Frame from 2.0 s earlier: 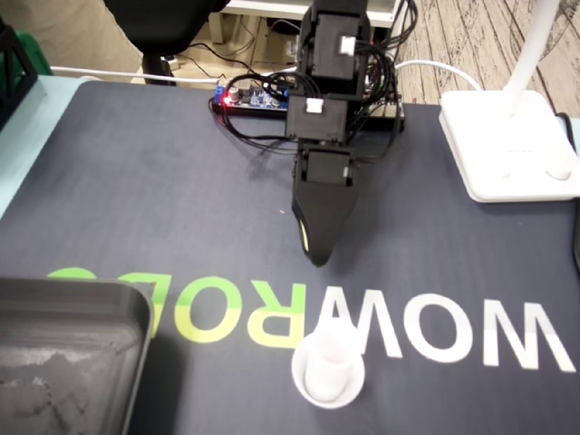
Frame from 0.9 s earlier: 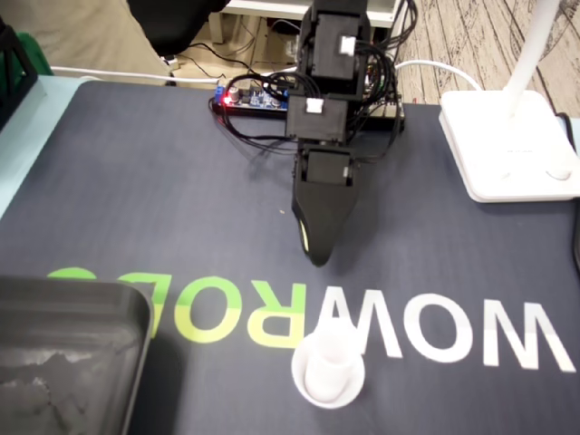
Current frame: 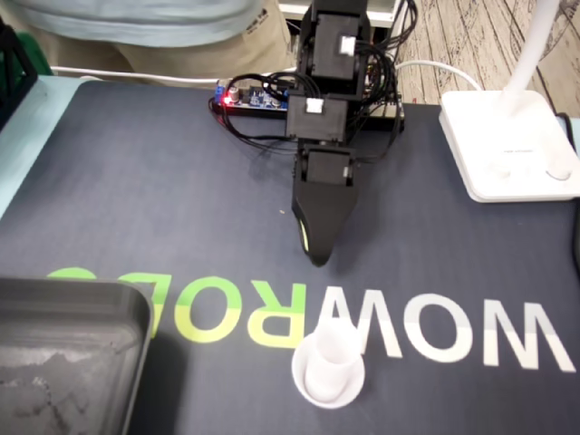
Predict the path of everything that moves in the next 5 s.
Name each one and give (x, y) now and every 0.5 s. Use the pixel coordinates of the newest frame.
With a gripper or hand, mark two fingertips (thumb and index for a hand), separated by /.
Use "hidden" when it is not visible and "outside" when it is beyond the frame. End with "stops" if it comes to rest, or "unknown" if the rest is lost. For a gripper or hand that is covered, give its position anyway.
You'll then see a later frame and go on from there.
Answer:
black robot gripper: (315, 262)/(320, 265) (315, 262)/(320, 265) (315, 262)/(320, 265) (313, 261)/(320, 265) (310, 261)/(321, 266) (292, 256)/(373, 241) (277, 295)/(389, 294) (292, 293)/(390, 293) (292, 269)/(377, 271) (278, 285)/(364, 291) (279, 336)/(368, 340)

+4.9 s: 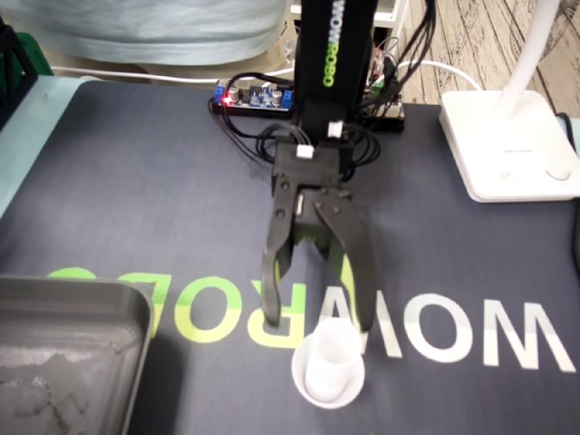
white plastic tube: (333, 359) (333, 359) (339, 361) (344, 363) (340, 344) (277, 310) (38, 349) hidden hidden (222, 282) (325, 325)
small white cup: (328, 370) (328, 370) (335, 373) (342, 375) stops
black robot gripper: (274, 324)/(363, 330) (295, 366)/(382, 369) (304, 376)/(380, 379) (314, 386)/(378, 389) (310, 371)/(371, 374) (242, 337)/(305, 332) (0, 376)/(27, 335) (0, 403)/(5, 415) (0, 404)/(0, 423) (158, 334)/(194, 329) (291, 362)/(350, 361)

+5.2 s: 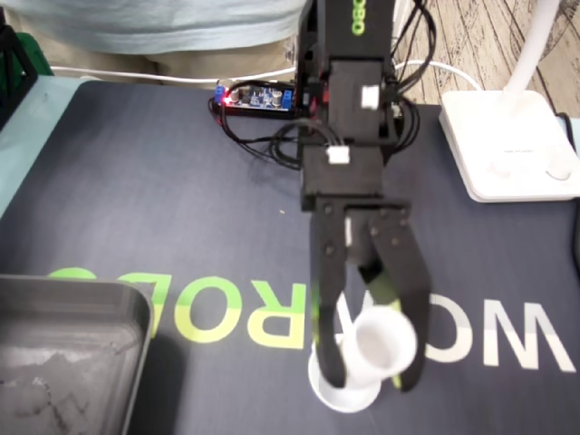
white plastic tube: (376, 347) (368, 363) (359, 371) (350, 345) (343, 323) (340, 312) (337, 301) stops
small white cup: (345, 373) (345, 373) (345, 368) (341, 342) (336, 324) (336, 319) stops
black robot gripper: (337, 384)/(404, 389) (333, 396)/(395, 398) (328, 400)/(385, 400) (321, 373)/(375, 375) (315, 351)/(367, 354) (312, 342)/(372, 345) (309, 332)/(376, 335) (301, 271)/(370, 268) (298, 260)/(329, 256) (303, 262)/(308, 264) (304, 261)/(306, 263)

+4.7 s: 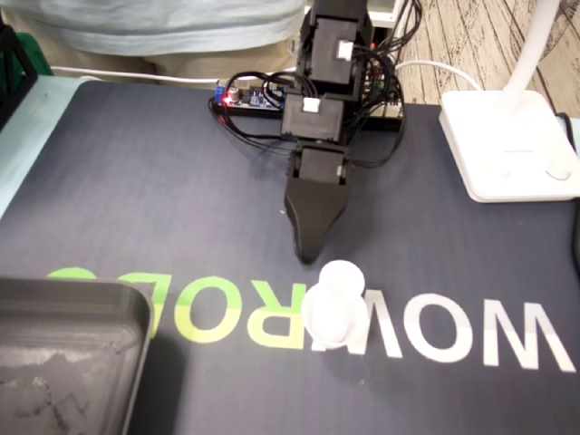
white plastic tube: (337, 301) (337, 301) (337, 301) (338, 302) (340, 308) (343, 314) (331, 324) (325, 330) stops
small white cup: (335, 314) (335, 314) (335, 314) (336, 316) (337, 321) (338, 327) (327, 341) (322, 343) stops
human hand: outside outside outside (254, 305)/(326, 381) (279, 311)/(353, 390) (304, 317)/(380, 399) (301, 322)/(362, 372) (205, 165)/(245, 276) outside outside outside

